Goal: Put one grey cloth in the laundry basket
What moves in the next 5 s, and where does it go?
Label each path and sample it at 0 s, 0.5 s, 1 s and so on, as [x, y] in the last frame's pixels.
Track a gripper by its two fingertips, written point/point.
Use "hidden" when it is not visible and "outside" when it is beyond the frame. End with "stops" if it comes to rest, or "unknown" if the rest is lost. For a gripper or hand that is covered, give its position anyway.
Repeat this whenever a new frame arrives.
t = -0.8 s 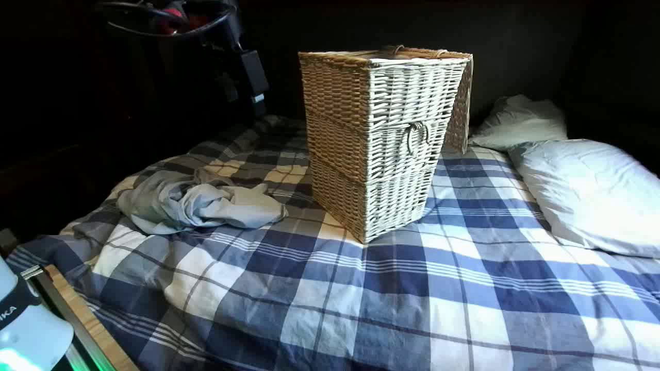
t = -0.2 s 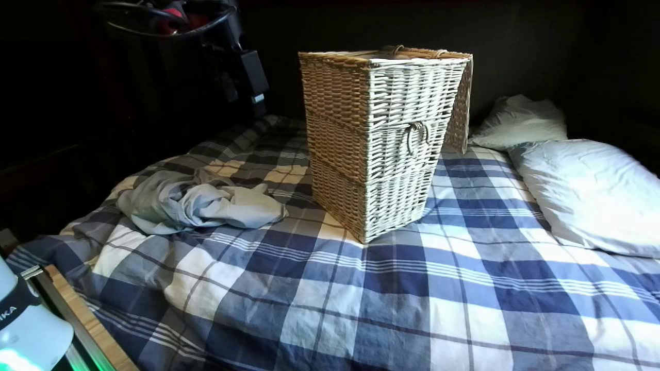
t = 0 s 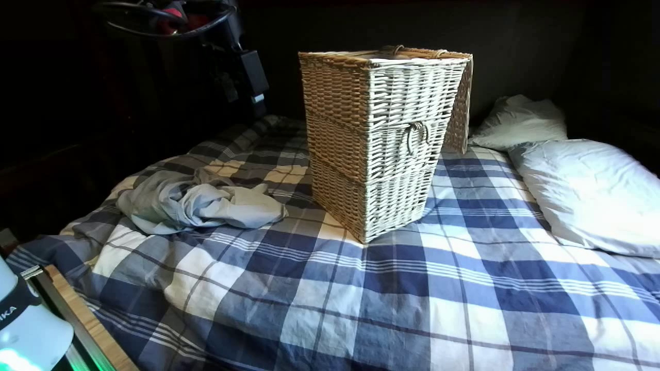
black robot gripper: [260, 114]/[232, 101] [250, 123]/[223, 109] [213, 142]/[191, 130] [175, 137]/[150, 129] [161, 131]/[132, 126] [155, 136]/[122, 134] [155, 155]/[120, 157] [171, 169]/[137, 176] [177, 182]/[144, 190] [170, 193]/[149, 198] [157, 185]/[144, 188]

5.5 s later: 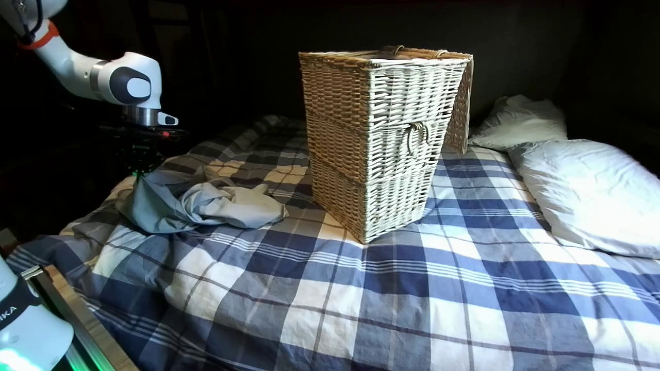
grey cloth: [164, 201] [155, 165] [183, 118] [228, 95] [251, 90] [274, 86] [296, 79] [316, 64] [330, 61] [330, 89] [330, 89]
black robot gripper: [143, 174]/[138, 175] [140, 105]/[135, 104] [172, 36]/[166, 36] [203, 3]/[198, 3] outside outside outside outside outside outside outside

